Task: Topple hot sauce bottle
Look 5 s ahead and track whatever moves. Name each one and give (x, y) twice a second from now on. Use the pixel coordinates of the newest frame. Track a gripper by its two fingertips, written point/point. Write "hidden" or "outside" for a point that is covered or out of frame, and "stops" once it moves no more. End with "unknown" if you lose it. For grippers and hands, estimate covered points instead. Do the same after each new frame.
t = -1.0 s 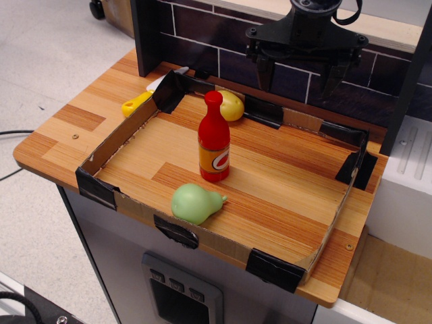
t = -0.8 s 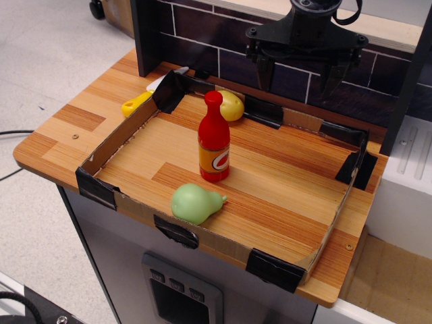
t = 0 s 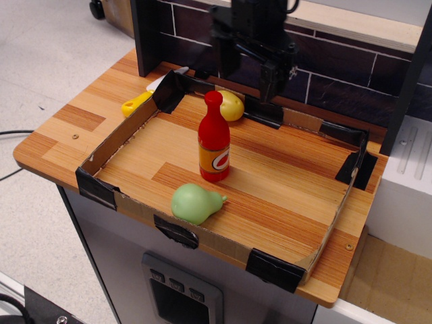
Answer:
red hot sauce bottle: (214, 141) (214, 141) (214, 141) (213, 141) (213, 140) (200, 131) (188, 132) (192, 152) (201, 158) (206, 161) (210, 161)
black robot gripper: (227, 76)/(267, 100) (209, 80)/(236, 114) (200, 80)/(225, 119) (204, 86)/(223, 113) (208, 93)/(220, 108) (203, 82)/(213, 98) (204, 88)/(213, 103) (236, 116)/(243, 131) (252, 128)/(258, 142) (253, 137)/(264, 159) (252, 136)/(271, 171)

